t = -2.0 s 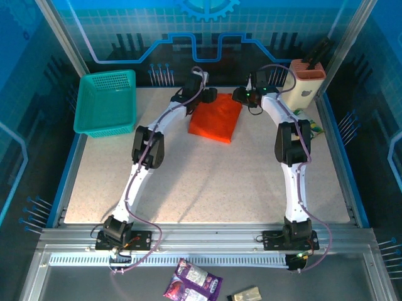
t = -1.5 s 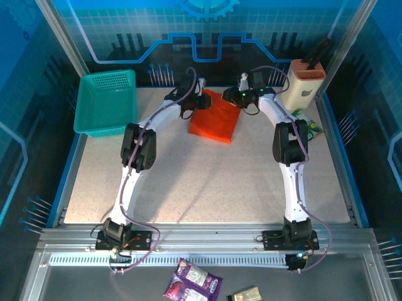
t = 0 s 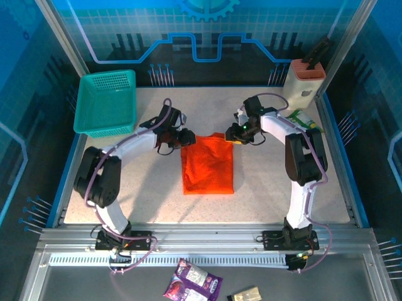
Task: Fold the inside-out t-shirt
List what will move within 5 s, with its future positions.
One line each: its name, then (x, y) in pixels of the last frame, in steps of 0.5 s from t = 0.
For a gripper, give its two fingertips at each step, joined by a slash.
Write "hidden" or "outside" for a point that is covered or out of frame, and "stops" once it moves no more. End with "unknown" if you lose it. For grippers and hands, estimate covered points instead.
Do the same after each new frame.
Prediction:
orange t-shirt: (208, 164) (208, 164) (206, 163) (204, 161) (202, 159) (200, 158) (199, 157) (202, 158) (206, 162) (208, 165) (212, 164)
robot's left gripper: (189, 143)/(194, 142) (186, 138)/(193, 137) (188, 136)/(193, 135) (189, 136)/(189, 136) (178, 132)/(179, 132) (169, 131)/(175, 130) (183, 126)/(185, 126) (173, 149)/(175, 148) (177, 178)/(180, 177) (189, 159)/(191, 158) (214, 161)/(214, 161)
robot's right gripper: (226, 141)/(233, 142) (227, 139)/(233, 141) (227, 138)/(232, 139) (228, 139)/(228, 139) (223, 130)/(223, 130) (220, 128)/(227, 129) (202, 174)/(209, 174) (223, 160)/(230, 162) (235, 168)/(243, 171) (239, 165)/(244, 168) (238, 161)/(242, 163)

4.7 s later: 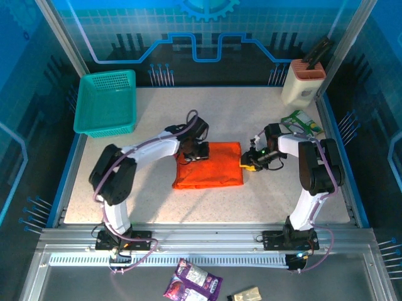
orange t-shirt: (208, 165) (214, 163) (220, 161) (224, 160) (217, 161) (210, 162) (209, 162) (209, 163) (208, 167) (203, 174) (205, 174)
robot's left gripper: (204, 158)/(205, 158) (213, 162)/(213, 162) (207, 159)/(208, 159) (190, 164)/(190, 164) (194, 164)/(194, 164) (194, 164)/(194, 164) (187, 161)/(187, 161) (208, 166)/(209, 166) (193, 180)/(193, 180) (184, 156)/(184, 156) (198, 176)/(199, 176)
robot's right gripper: (240, 165)/(244, 168) (238, 161)/(242, 163) (243, 162)/(243, 162) (252, 151)/(252, 151) (212, 155)/(212, 155) (196, 159)/(197, 159) (195, 151)/(200, 154) (193, 137)/(197, 139) (215, 149)/(219, 151) (221, 163)/(226, 165) (221, 167)/(226, 167)

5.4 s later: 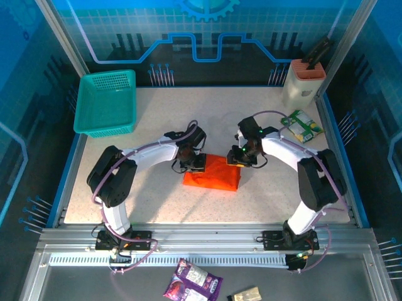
orange t-shirt: (212, 172) (211, 173) (211, 173) (211, 173) (211, 174) (218, 169) (257, 155) (277, 146) (250, 162) (220, 174) (213, 174)
robot's left gripper: (201, 171)/(202, 171) (212, 171)/(213, 171) (212, 171)/(213, 171) (212, 171)/(213, 171) (210, 170)/(212, 170) (193, 166)/(195, 166) (189, 154)/(191, 154) (186, 155)/(188, 154) (173, 157)/(175, 157) (156, 157)/(158, 156) (173, 158)/(175, 158)
robot's right gripper: (230, 164)/(237, 165) (232, 179)/(242, 183) (232, 179)/(240, 183) (230, 177)/(237, 180) (234, 178)/(234, 178) (242, 168)/(243, 168) (274, 143)/(274, 143) (287, 133)/(287, 133) (244, 157)/(245, 157) (200, 181)/(200, 180) (184, 164)/(192, 163)

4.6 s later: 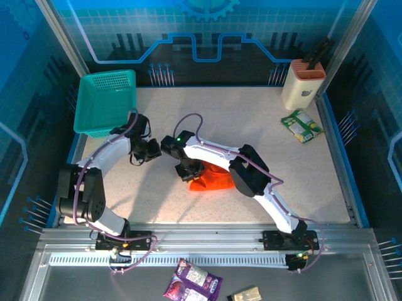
orange t-shirt: (214, 175) (212, 174) (210, 172) (206, 168) (205, 167) (203, 167) (212, 155) (229, 135) (244, 118) (253, 115) (263, 113)
robot's left gripper: (156, 157)/(158, 156) (185, 158)/(187, 157) (198, 168)/(200, 167) (193, 156)/(197, 156) (189, 177)/(190, 177) (180, 168)/(184, 167) (174, 170)/(179, 168) (171, 164)/(176, 162) (168, 163)/(173, 161) (159, 161)/(165, 159) (134, 157)/(155, 151)
robot's right gripper: (192, 181)/(195, 180) (197, 154)/(204, 155) (213, 164)/(219, 167) (218, 155)/(225, 157) (229, 168)/(238, 171) (225, 170)/(232, 172) (224, 169)/(226, 170) (236, 144)/(236, 145) (266, 117)/(267, 117) (280, 119)/(280, 119) (273, 114)/(293, 113)

